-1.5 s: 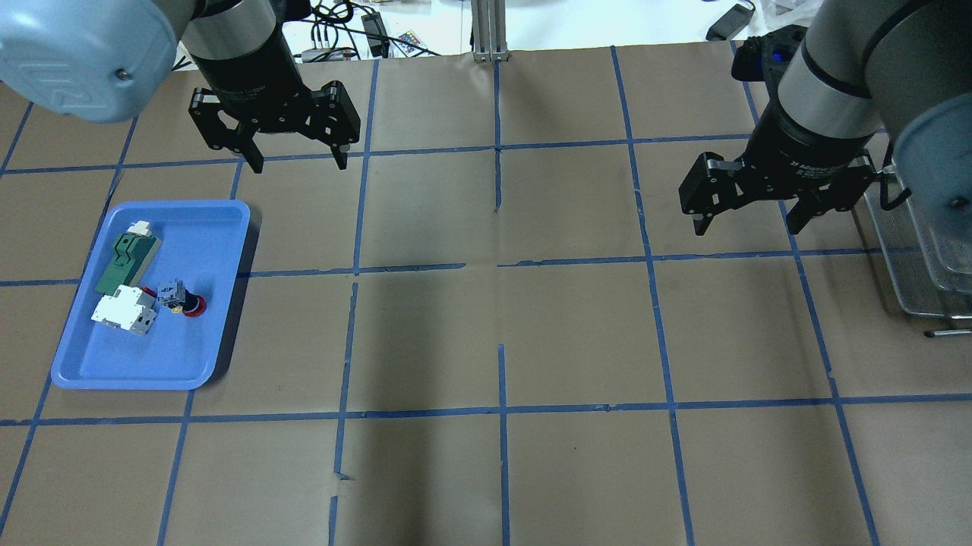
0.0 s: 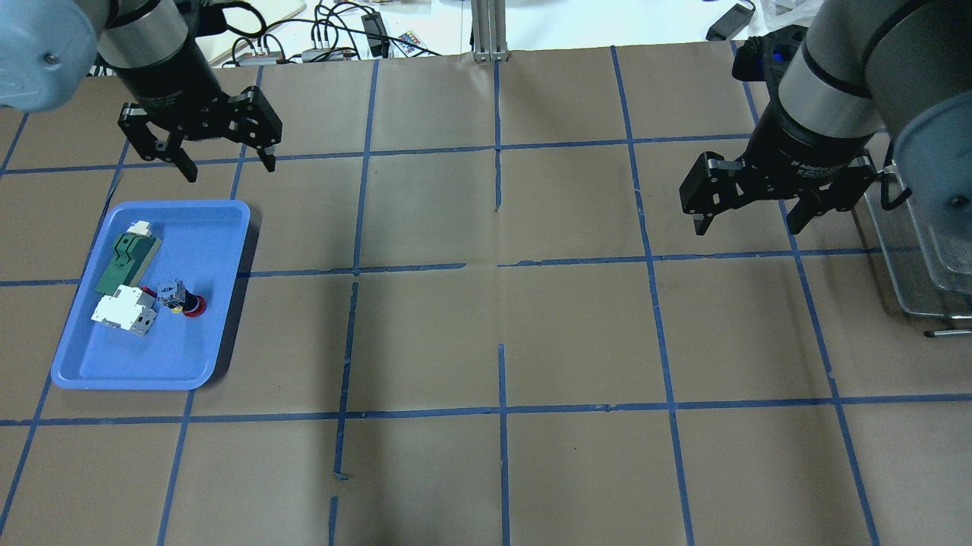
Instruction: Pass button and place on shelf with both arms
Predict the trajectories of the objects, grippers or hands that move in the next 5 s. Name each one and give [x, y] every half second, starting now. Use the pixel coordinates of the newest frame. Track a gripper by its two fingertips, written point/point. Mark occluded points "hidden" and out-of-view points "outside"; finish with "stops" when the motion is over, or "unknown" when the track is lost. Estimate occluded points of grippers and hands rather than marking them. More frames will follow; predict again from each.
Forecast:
red push button switch: [182, 299] [182, 299] [182, 299] [183, 299] [186, 293] [227, 274] [349, 250] [471, 226] [532, 207] [556, 192] [592, 166]
robot's left gripper: [183, 186]/[253, 176] [158, 225]/[219, 209] [149, 258]/[205, 243] [151, 298]/[204, 283] [171, 301]/[191, 296] [192, 271]/[212, 265] [315, 246]/[332, 232] [484, 230]/[496, 207] [528, 212]/[534, 188] [553, 199]/[557, 175] [589, 169]/[592, 144]
robot's right gripper: [704, 227]/[791, 228] [705, 227]/[791, 228] [706, 227]/[792, 227] [706, 227]/[792, 227] [705, 227]/[791, 228] [706, 227]/[792, 228] [686, 212]/[770, 231] [668, 157]/[727, 217] [705, 122]/[739, 201] [680, 119]/[697, 197] [656, 138]/[666, 213]

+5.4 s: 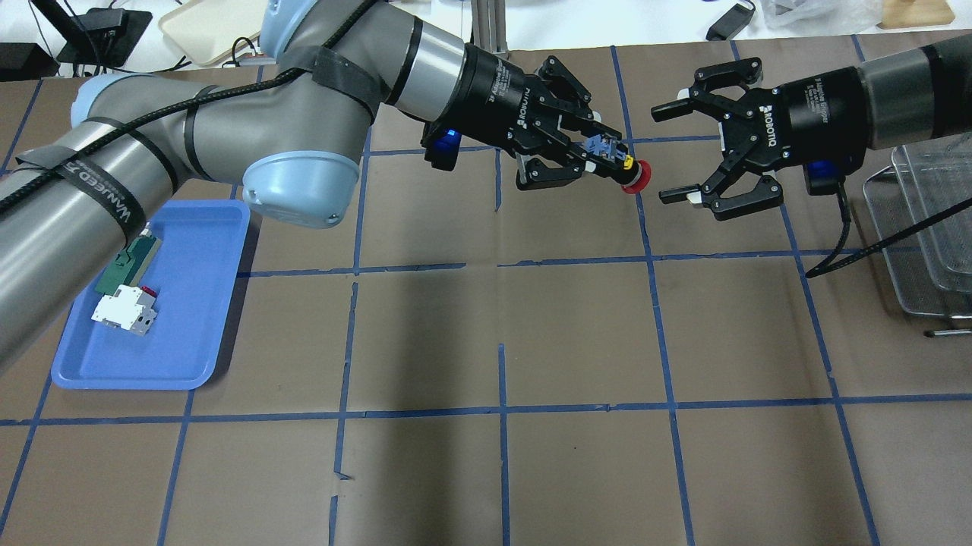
red push button switch: [620, 164] [645, 166] [642, 162] [636, 156] [631, 151] [617, 142] [624, 140] [629, 139] [635, 141] [642, 143] [650, 149]
robot's left gripper: [612, 169]/[615, 143] [645, 174]/[648, 146] [647, 170]/[650, 142] [641, 164]/[643, 136] [634, 158]/[636, 131] [617, 148]/[618, 121] [625, 145]/[626, 118] [632, 143]/[632, 116] [638, 147]/[638, 119] [640, 150]/[641, 122] [634, 162]/[636, 99]
robot's right gripper: [655, 120]/[661, 195] [658, 103]/[662, 177] [663, 109]/[666, 180] [666, 114]/[670, 187] [661, 125]/[664, 197] [655, 134]/[660, 206] [637, 132]/[642, 205] [626, 140]/[632, 211] [623, 144]/[628, 207] [618, 154]/[622, 193] [620, 172]/[620, 172]

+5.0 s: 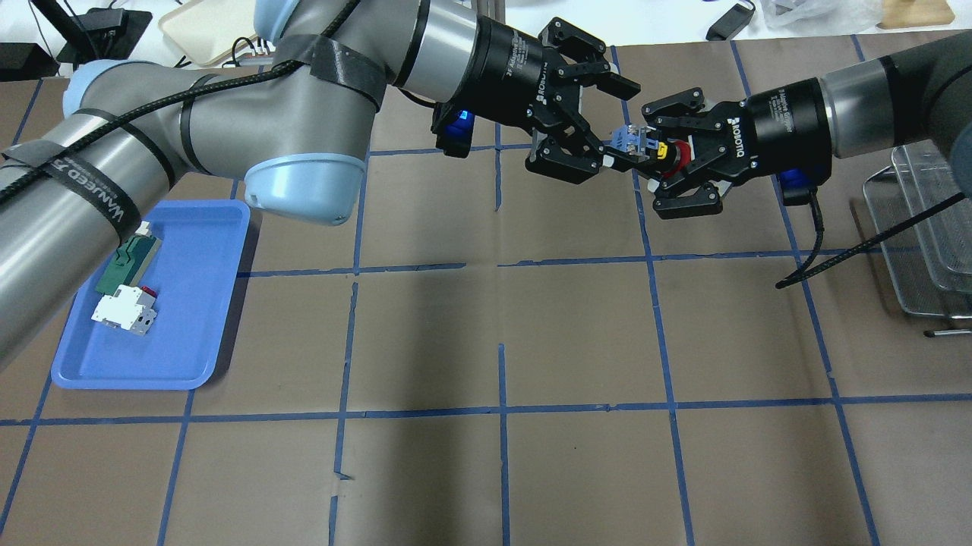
red push button switch: [650, 149] [654, 147] [697, 153] [744, 160] [816, 173] [919, 185] [966, 184] hidden hidden [970, 186] [969, 187]
robot's left gripper: [635, 161]/[637, 101] [625, 162]/[628, 83] [569, 124]/[572, 43] [479, 153]/[504, 82] [387, 175]/[448, 133] [316, 177]/[392, 168] [302, 177]/[379, 178] [267, 162]/[343, 166] [259, 162]/[335, 165] stops
robot's right gripper: [620, 172]/[620, 172] [622, 171]/[622, 171] [641, 162]/[641, 162] [705, 160]/[705, 160] [793, 194]/[793, 194] [915, 200]/[915, 200] outside outside outside outside outside

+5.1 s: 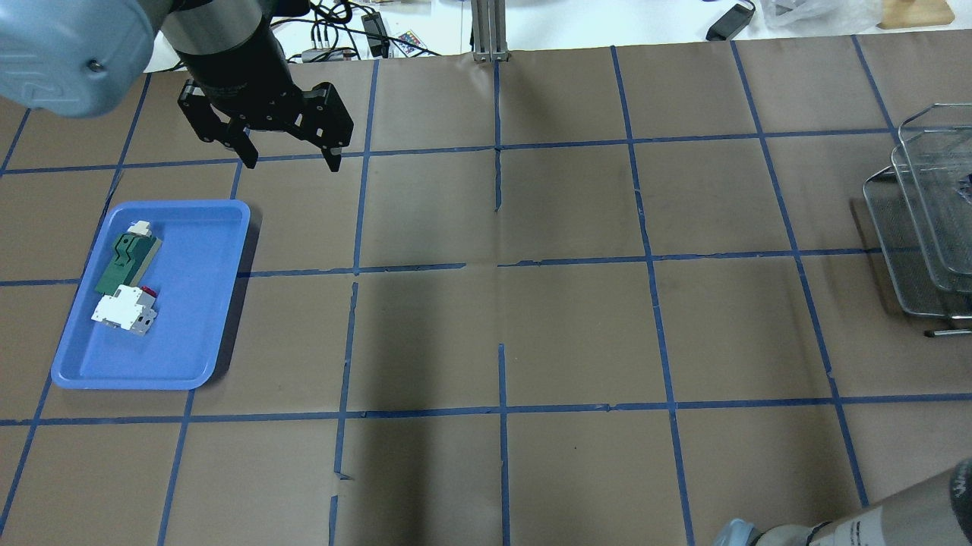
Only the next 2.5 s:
robot's right gripper: outside [948, 108]/outside [734, 156]/[817, 156] [694, 220]/[780, 225] [700, 233]/[789, 238] [700, 233]/[788, 238]

